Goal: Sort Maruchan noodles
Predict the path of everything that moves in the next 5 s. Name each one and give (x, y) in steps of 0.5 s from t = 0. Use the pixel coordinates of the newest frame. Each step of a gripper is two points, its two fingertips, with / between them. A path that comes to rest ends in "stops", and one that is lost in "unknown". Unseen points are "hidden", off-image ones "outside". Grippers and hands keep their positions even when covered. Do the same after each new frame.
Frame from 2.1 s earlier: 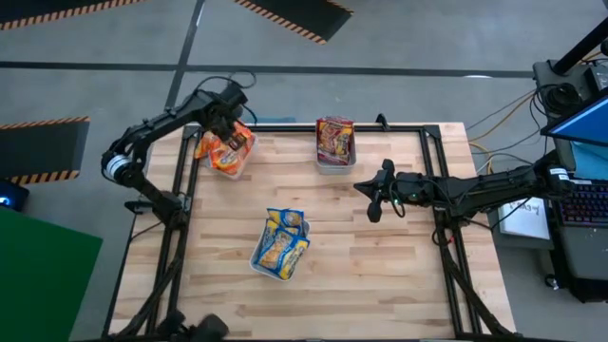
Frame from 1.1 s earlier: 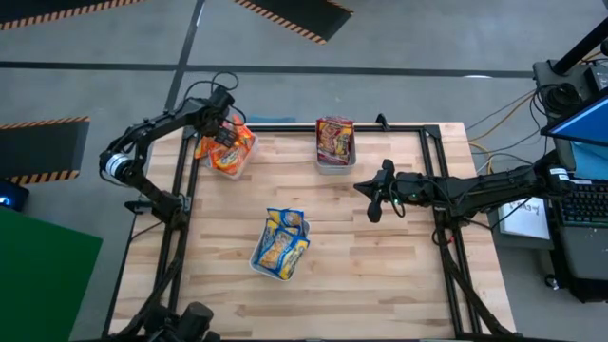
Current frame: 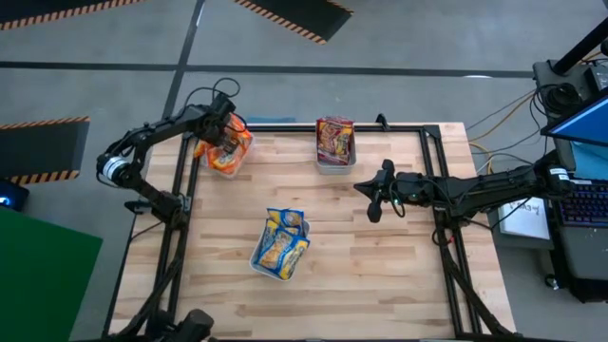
clear plastic container: (226, 154) (235, 165) (242, 168) (243, 168) (246, 170) (250, 172) (251, 172) stops
orange noodle packet: (210, 144) (219, 153) (223, 155) (224, 156) (224, 155) (223, 154) (229, 139) (238, 151) (237, 159) (238, 162) (243, 170)
orange noodle packet: (224, 156) (233, 167) (239, 170) (240, 170) (243, 172) (247, 174) stops
orange noodle packet: (237, 134) (246, 145) (252, 147) (253, 147) (256, 149) (259, 151) stops
robot's left gripper: (216, 138)/(216, 138) (226, 147)/(226, 147) (233, 146)/(236, 148) (223, 139)/(230, 143) (228, 148)/(235, 152) (232, 149)/(232, 149) (229, 133)/(229, 133) (238, 143)/(238, 143) (244, 152)/(245, 153) (239, 144)/(242, 147) (248, 161)/(249, 162)

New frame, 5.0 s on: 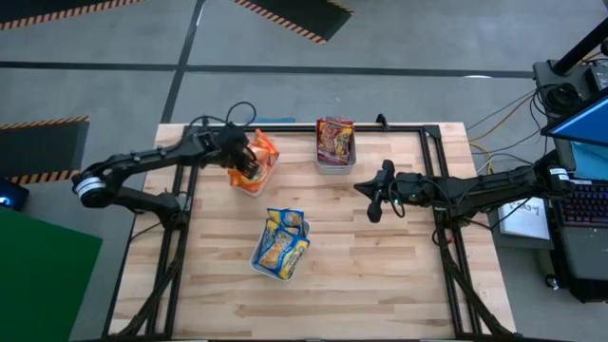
orange noodle packet: (243, 170) (244, 167) (243, 167) (244, 168) (247, 168) (249, 168) (253, 168) stops
robot's left gripper: (248, 161)/(249, 162) (251, 147)/(253, 148) (256, 156)/(257, 158) (243, 163)/(244, 164) (245, 174)/(247, 175) (233, 168)/(235, 169) (239, 175)/(241, 176) (253, 158)/(255, 159) (260, 152)/(261, 154) (268, 154)/(269, 156) (271, 148)/(272, 150)

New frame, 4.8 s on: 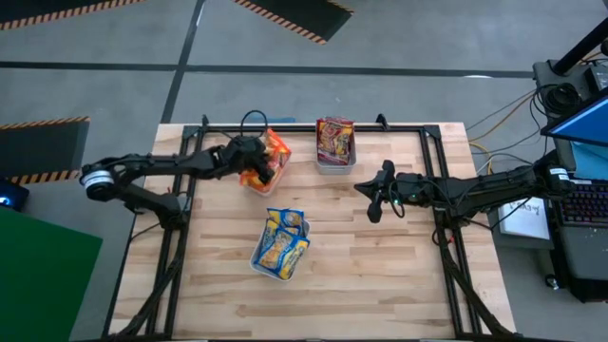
clear plastic container: (265, 171) (264, 172) (257, 168) (250, 164) (240, 161) stops
orange noodle packet: (257, 167) (257, 168) (251, 166) (245, 163) (237, 160) stops
orange noodle packet: (261, 174) (260, 175) (255, 171) (250, 167) (240, 164) stops
orange noodle packet: (275, 149) (275, 150) (265, 147) (255, 143) (241, 142) stops
robot's left gripper: (270, 155)/(271, 157) (282, 158)/(283, 160) (287, 169)/(288, 170) (270, 153)/(272, 155) (252, 141)/(253, 143) (272, 167)/(272, 169) (250, 173)/(250, 176) (242, 184)/(242, 187) (237, 188)/(237, 190) (237, 175)/(237, 177) (237, 175)/(238, 177)
robot's right gripper: (353, 187)/(353, 187) (354, 187)/(354, 187) (353, 187)/(353, 187) (353, 187)/(353, 187) (353, 187)/(353, 187) (354, 193)/(354, 193) (368, 186)/(368, 186) (381, 179)/(381, 179) (393, 176)/(393, 176) (391, 176)/(391, 176) (383, 180)/(383, 180)

